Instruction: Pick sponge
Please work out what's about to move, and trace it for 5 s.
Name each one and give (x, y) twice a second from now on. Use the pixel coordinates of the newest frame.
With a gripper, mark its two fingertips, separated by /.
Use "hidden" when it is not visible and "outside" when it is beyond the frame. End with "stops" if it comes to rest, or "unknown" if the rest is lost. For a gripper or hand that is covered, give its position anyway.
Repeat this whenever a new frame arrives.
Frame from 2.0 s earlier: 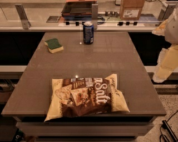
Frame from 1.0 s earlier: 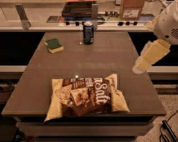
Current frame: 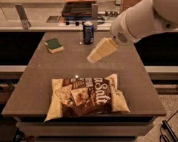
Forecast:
robot gripper: (90, 60)/(93, 55) (81, 58)/(83, 53) (71, 55)/(73, 51) (69, 54)/(72, 50) (65, 52)/(68, 47) (57, 49)/(60, 45) (49, 47)/(52, 44) (41, 47)/(45, 43) (36, 48)/(40, 44) (38, 49)/(42, 45) (39, 51)/(44, 45)

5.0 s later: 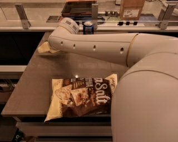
green and yellow sponge: (54, 46) (54, 45) (55, 45) (55, 44) (55, 42) (55, 39) (56, 34) (59, 27) (62, 21) (63, 16) (63, 12)
robot gripper: (39, 51)/(44, 45) (46, 49)/(53, 44) (48, 48)/(55, 44) (48, 47)/(55, 43) (50, 45)/(56, 41) (51, 43)/(57, 39) (53, 38)/(58, 34) (57, 32)/(61, 28) (60, 27)/(63, 23) (61, 22)/(65, 19) (61, 19)/(65, 15)

